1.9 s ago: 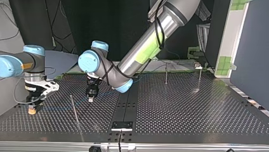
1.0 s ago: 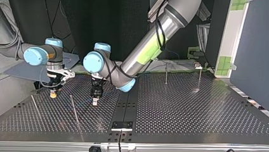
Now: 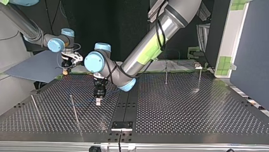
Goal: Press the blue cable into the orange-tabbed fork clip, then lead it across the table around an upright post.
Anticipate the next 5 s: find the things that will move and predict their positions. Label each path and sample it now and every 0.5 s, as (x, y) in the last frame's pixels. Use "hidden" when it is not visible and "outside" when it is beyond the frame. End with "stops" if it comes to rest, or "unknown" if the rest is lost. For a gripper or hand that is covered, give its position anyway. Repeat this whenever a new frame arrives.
robot's left gripper: (99, 102) (99, 102) (100, 101) (100, 101) (101, 101) (101, 100) (100, 96) (100, 100) (101, 95) (101, 97) (100, 97)
robot's right gripper: (67, 71) (66, 69) (65, 67) (65, 65) (67, 63) stops

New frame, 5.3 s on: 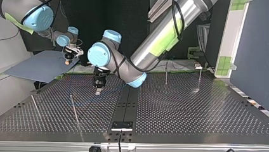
robot's left gripper: (97, 91) (87, 87) (78, 91) (78, 89) (76, 88) (77, 88) (76, 88) (83, 89) (93, 97) (96, 96) (99, 92)

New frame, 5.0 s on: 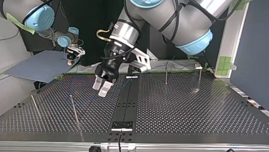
robot's left gripper: (99, 92) (107, 84) (114, 77) (121, 69) (129, 60) (136, 48) (142, 40) (155, 34) stops

